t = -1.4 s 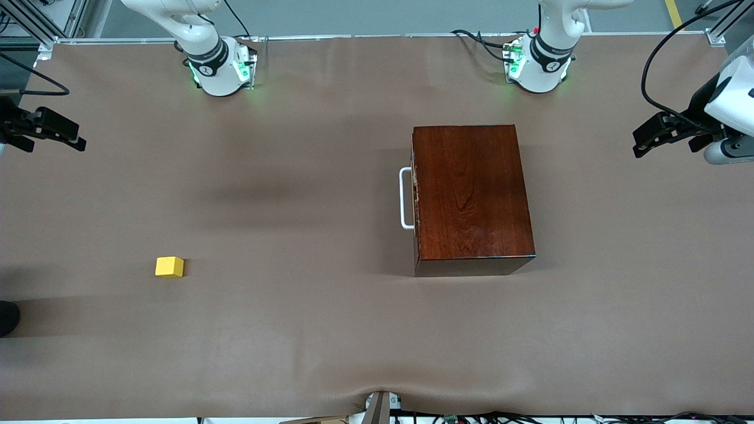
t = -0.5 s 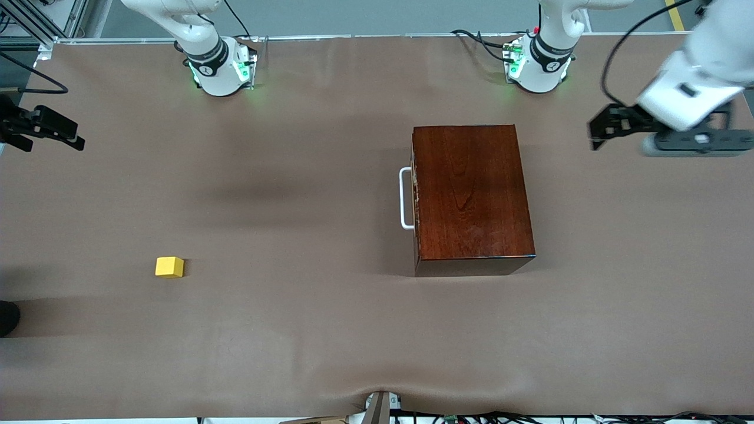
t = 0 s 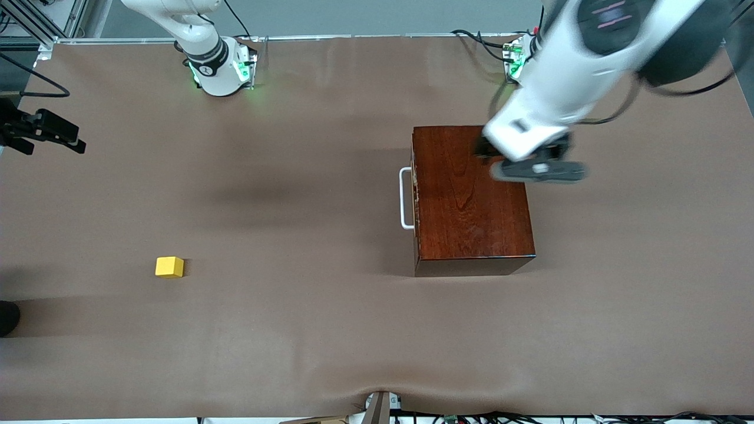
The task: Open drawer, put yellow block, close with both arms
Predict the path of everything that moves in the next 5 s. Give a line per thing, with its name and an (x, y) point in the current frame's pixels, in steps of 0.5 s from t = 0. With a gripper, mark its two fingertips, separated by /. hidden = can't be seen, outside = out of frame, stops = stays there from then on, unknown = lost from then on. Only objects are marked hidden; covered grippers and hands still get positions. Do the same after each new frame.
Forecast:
yellow block: (170, 267) (170, 267) (170, 267) (170, 267) (170, 267) (170, 267) (170, 267) (170, 267) (170, 268) (175, 273) (184, 274)
wooden drawer with white handle: (462, 199) (462, 199) (462, 199) (462, 199) (462, 199) (462, 199) (452, 199) (443, 199) (434, 199) (426, 199) (421, 199)
robot's left gripper: (481, 161)/(527, 164) (390, 176)/(431, 175) (366, 194)/(402, 191) (368, 200)/(402, 197) (372, 203)/(405, 200) (369, 206)/(402, 204) (362, 209)/(395, 207) (348, 211)/(381, 209) (342, 210)/(375, 208) (330, 209)/(364, 208) (328, 209)/(362, 208)
robot's right gripper: (35, 151)/(82, 149) (54, 180)/(99, 180) (76, 207)/(117, 207) (104, 239)/(140, 240) (122, 256)/(156, 257) (132, 264)/(165, 264) (144, 264)/(175, 264) (153, 267)/(183, 268) (161, 269)/(180, 269) (163, 276)/(182, 272) (175, 279)/(195, 269)

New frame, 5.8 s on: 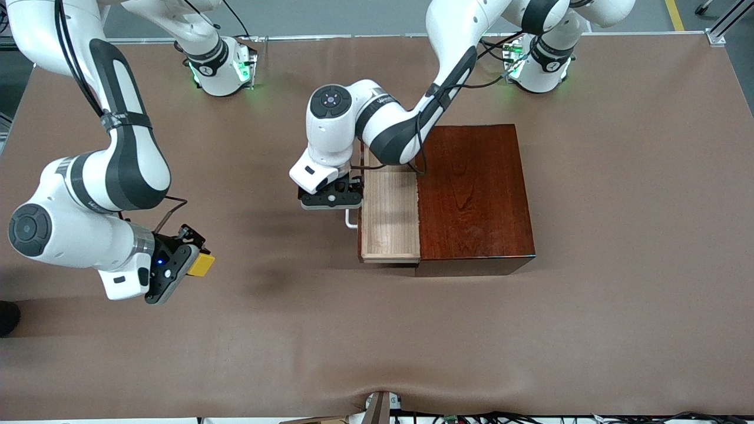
yellow block: (200, 264) (204, 260) (231, 247) (306, 213) (349, 195) (378, 201) (385, 203) stops
robot's left gripper: (311, 204)/(346, 203) (308, 188)/(347, 187) (433, 193)/(481, 187) (550, 188)/(599, 182) (589, 151)/(638, 144) (608, 140)/(657, 135) (615, 140)/(665, 137) (613, 140)/(663, 137) (580, 142)/(631, 140) (494, 155)/(541, 148) (440, 159)/(484, 149)
robot's right gripper: (192, 271)/(206, 252) (202, 274)/(209, 251) (218, 262)/(219, 238) (309, 221)/(302, 199) (350, 200)/(347, 179) (381, 208)/(378, 188) (388, 213)/(384, 194) (394, 219)/(387, 192) (392, 212)/(384, 180) (370, 204)/(367, 168) (199, 252)/(228, 213)

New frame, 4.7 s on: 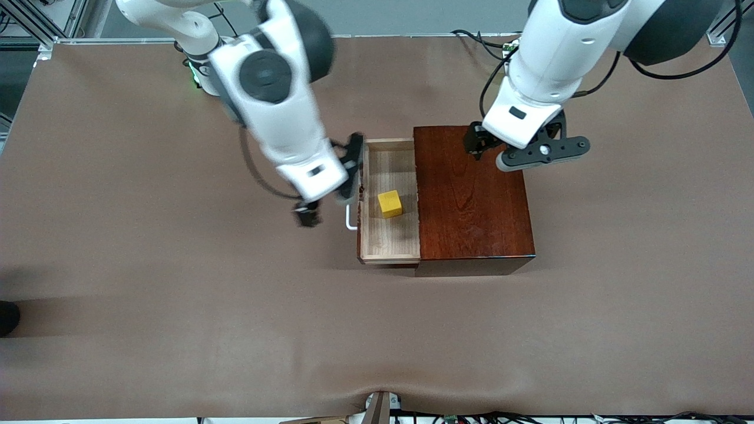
yellow block: (390, 204) (390, 204) (390, 204) (390, 204) (390, 204) (390, 204) (398, 204) (414, 204) hidden hidden hidden
wooden drawer with white handle: (408, 199) (408, 199) (408, 199) (408, 199) (408, 199) (408, 199) (416, 199) (432, 199) (456, 199) (460, 199) (462, 199)
robot's left gripper: (477, 156)/(523, 148) (399, 171)/(440, 157) (337, 195)/(371, 177) (309, 206)/(339, 188) (305, 209)/(333, 192) (314, 212)/(341, 195) (321, 214)/(347, 195) (342, 218)/(365, 196) (365, 221)/(387, 197) (375, 222)/(396, 197) (375, 222)/(397, 197)
robot's right gripper: (316, 220)/(325, 181) (131, 253)/(169, 217) (69, 212)/(118, 184) (22, 157)/(77, 146) (46, 140)/(92, 140) (47, 135)/(93, 134) (45, 135)/(92, 134) (42, 135)/(90, 134) (27, 120)/(75, 120) (18, 111)/(70, 110) (32, 107)/(85, 102)

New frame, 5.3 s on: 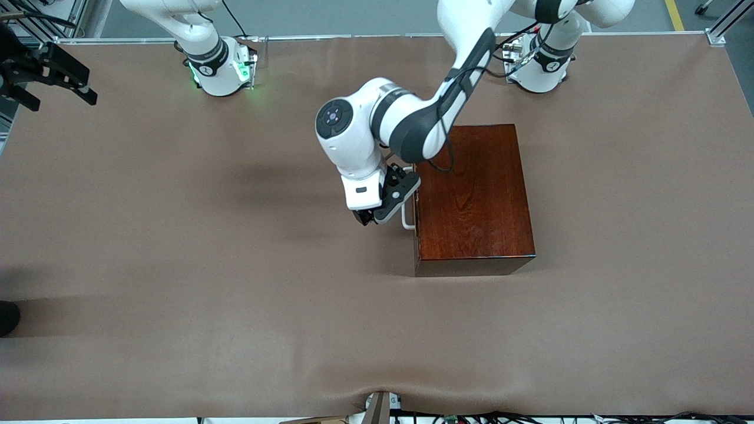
robot's left gripper: (375, 221)/(399, 195) (418, 223)/(448, 195) (494, 221)/(532, 194) (554, 217)/(599, 196) (599, 204)/(650, 189) (628, 181)/(681, 172) (646, 156)/(700, 151) (650, 154)/(702, 153) (631, 145)/(682, 146) (628, 137)/(679, 138) (626, 135)/(679, 136)
robot's right gripper: (41, 107)/(94, 101) (50, 108)/(102, 102) (51, 109)/(104, 102) (67, 109)/(120, 100) (88, 116)/(139, 105) (86, 105)/(142, 91) (83, 113)/(138, 100) (54, 184)/(104, 180) (33, 184)/(84, 182) (21, 178)/(72, 179) (13, 178)/(65, 180)

